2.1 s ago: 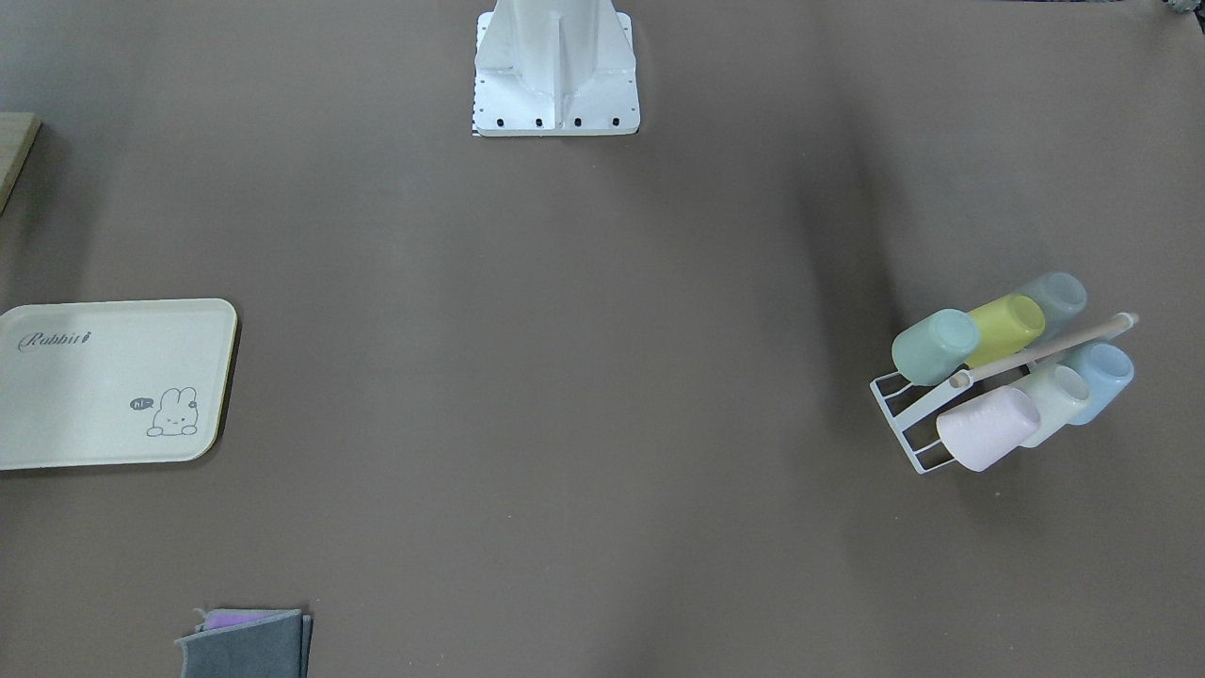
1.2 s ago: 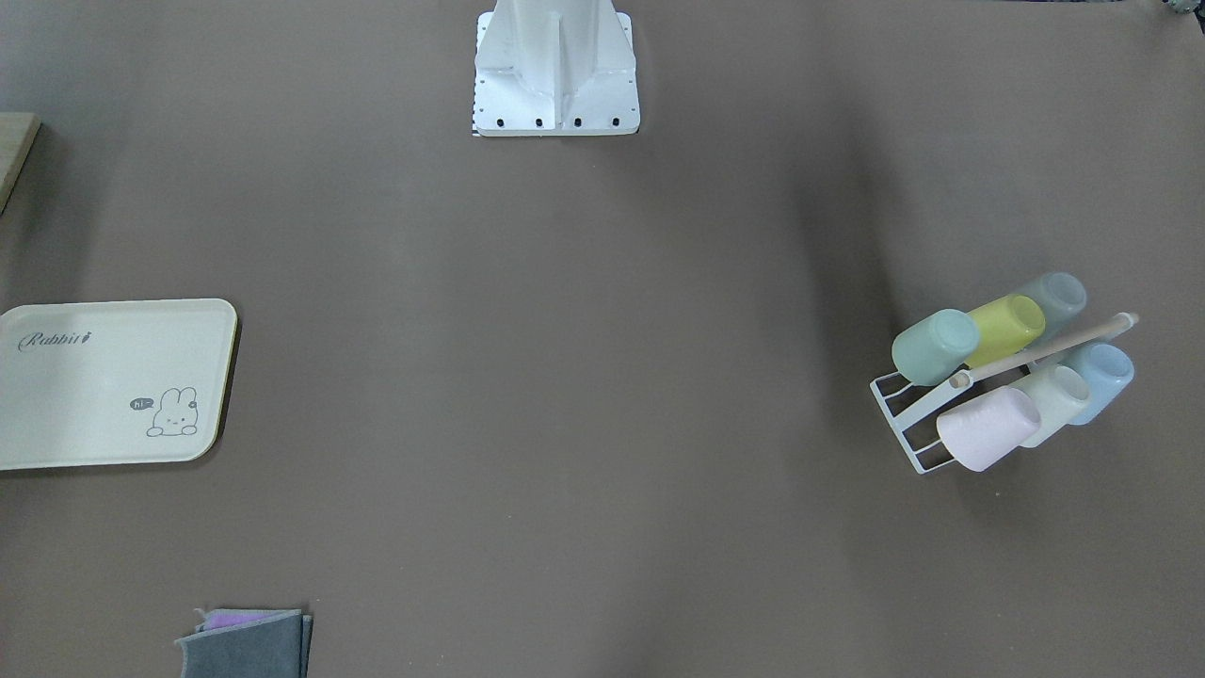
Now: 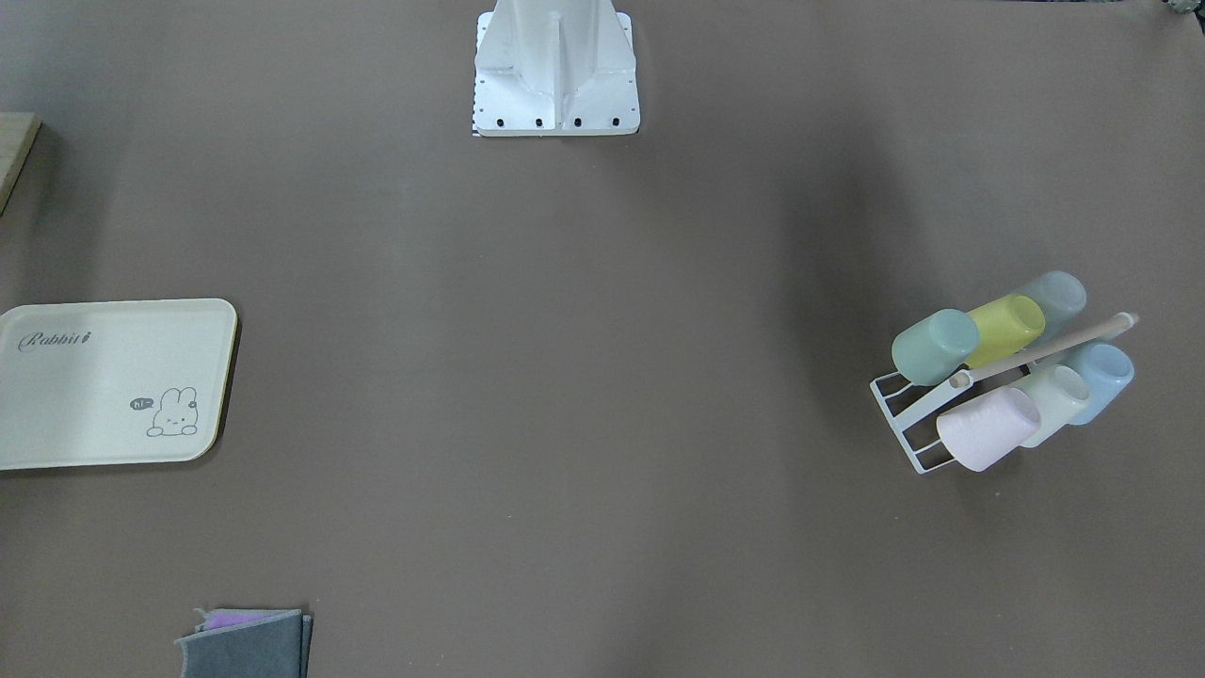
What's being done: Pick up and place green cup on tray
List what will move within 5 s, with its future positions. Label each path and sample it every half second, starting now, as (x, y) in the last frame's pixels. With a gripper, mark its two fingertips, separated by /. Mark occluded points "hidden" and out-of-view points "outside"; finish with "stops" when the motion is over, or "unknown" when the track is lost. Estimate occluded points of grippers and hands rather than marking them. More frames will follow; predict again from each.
robot's left gripper: outside outside outside/(1173, 278) (1108, 288)/(1011, 260) (993, 283)/(934, 236) (962, 339)/(939, 274) (938, 341)/(927, 275) (931, 353)/(928, 287) (922, 366)/(926, 299) (924, 365)/(929, 299) (942, 361)/(939, 300)

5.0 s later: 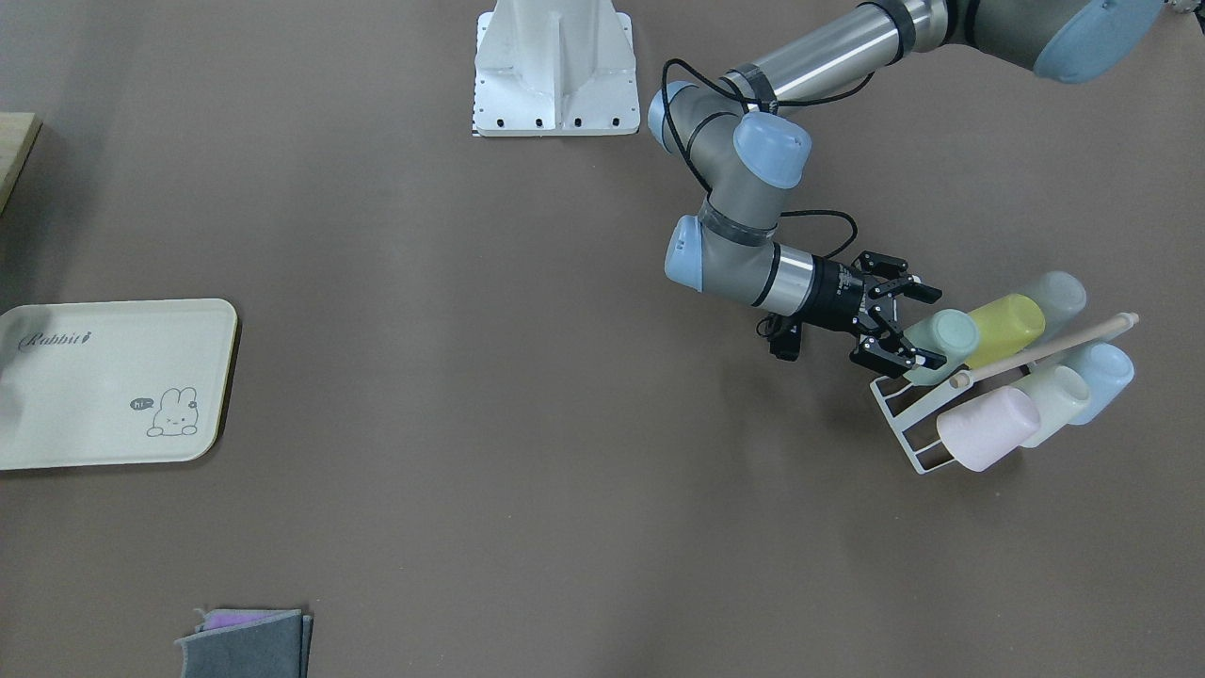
green cup: (934, 347) (934, 347) (934, 346) (935, 345) (937, 343) (940, 337) (945, 326) (960, 305) (940, 282) (914, 259) (865, 259)
white rabbit tray: (104, 384) (111, 376) (122, 370) (168, 382) (215, 394) (319, 400) (461, 401) (519, 408) (536, 416) (547, 424) (554, 429)
robot's left gripper: (940, 362)/(937, 300) (941, 361)/(943, 299) (936, 367)/(946, 304) (939, 372)/(950, 310) (943, 375)/(954, 314) (951, 370)/(958, 323) (956, 358)/(963, 312) (972, 333)/(980, 284) (978, 300)/(983, 251) (963, 261)/(952, 220) (900, 267)/(865, 248)
robot's right gripper: outside outside outside outside (6, 393)/(3, 395) (229, 403)/(225, 404) (344, 397)/(340, 397) (403, 401)/(399, 401) (435, 411)/(432, 412) (440, 416)/(434, 417) (445, 418)/(398, 426)

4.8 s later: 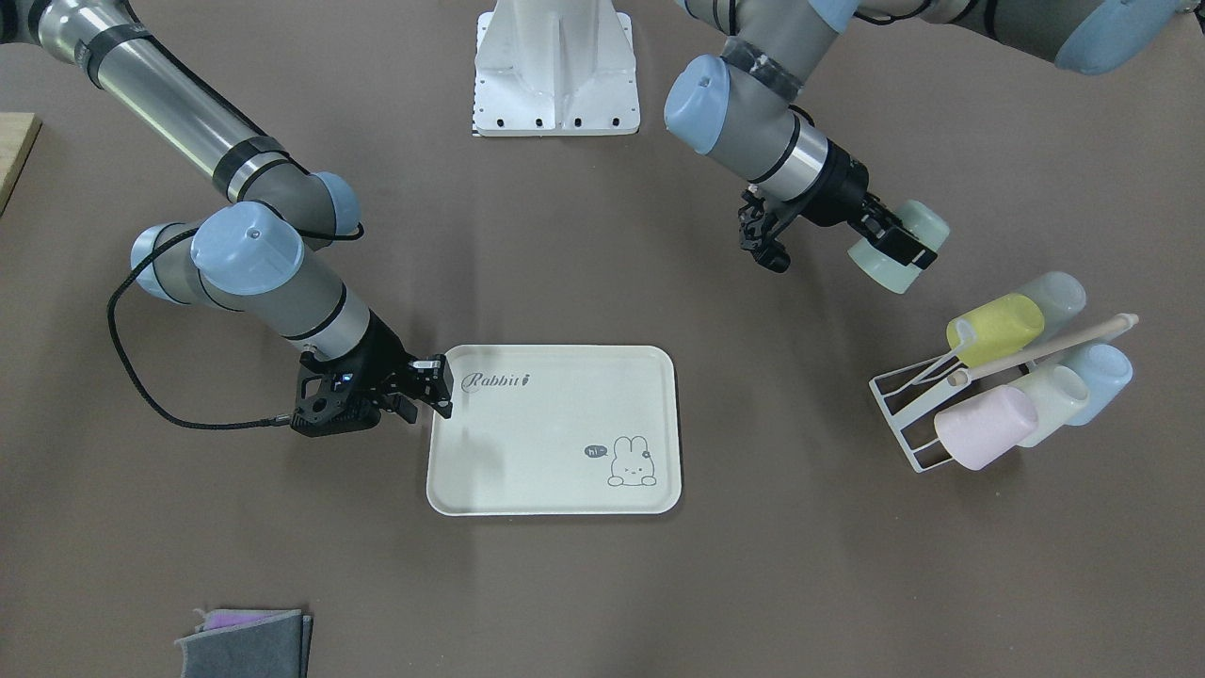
green cup: (898, 245) (809, 284) (713, 337) (616, 392) (587, 420) (586, 436) (585, 447) (583, 452) (582, 457) (571, 448) (561, 439)
robot's left gripper: (928, 262)/(901, 234) (848, 283)/(803, 275) (724, 354)/(672, 345) (640, 417)/(584, 403) (577, 435)/(521, 424) (598, 452)/(543, 447) (614, 460)/(560, 459) (619, 467)/(567, 469) (603, 471)/(551, 476) (607, 473)/(555, 480) (586, 456)/(534, 464)
robot's right gripper: (449, 415)/(419, 419) (409, 424)/(339, 434) (226, 436)/(138, 445) (66, 422)/outside outside outside outside outside stops

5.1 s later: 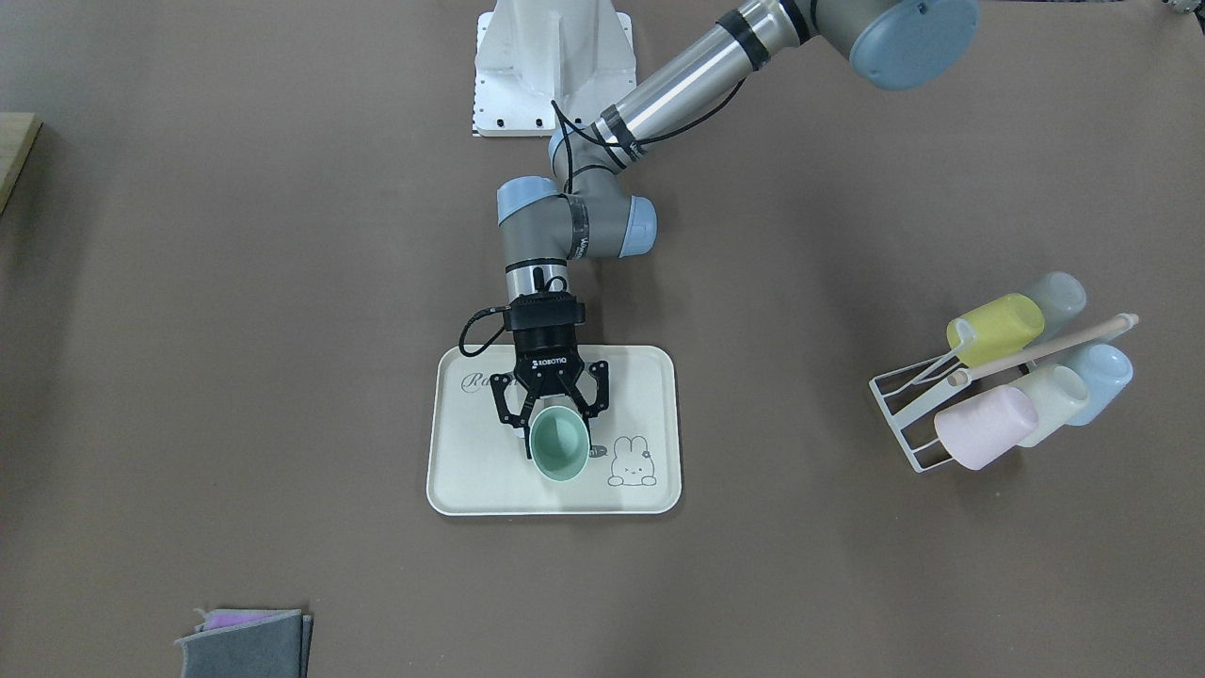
robot's left gripper: (583, 452)/(532, 460) (585, 448)/(534, 456) (588, 447)/(538, 455) (593, 439)/(532, 447) (594, 421)/(523, 428) (598, 411)/(525, 414) (591, 399)/(515, 397) (566, 391)/(487, 374) (599, 452)/(521, 422) (724, 510)/(641, 481) (968, 550)/(870, 529)

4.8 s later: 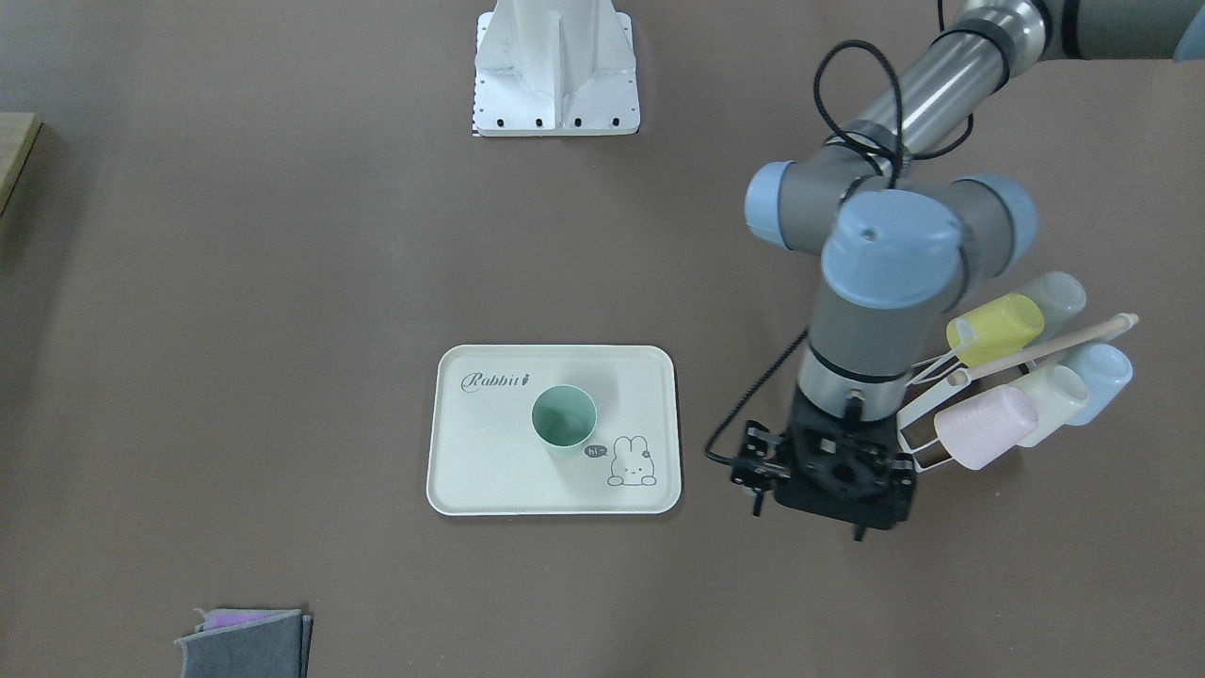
robot's left gripper: (853, 534)/(762, 511) (1165, 547)/(1057, 534) outside outside outside outside outside outside outside outside outside

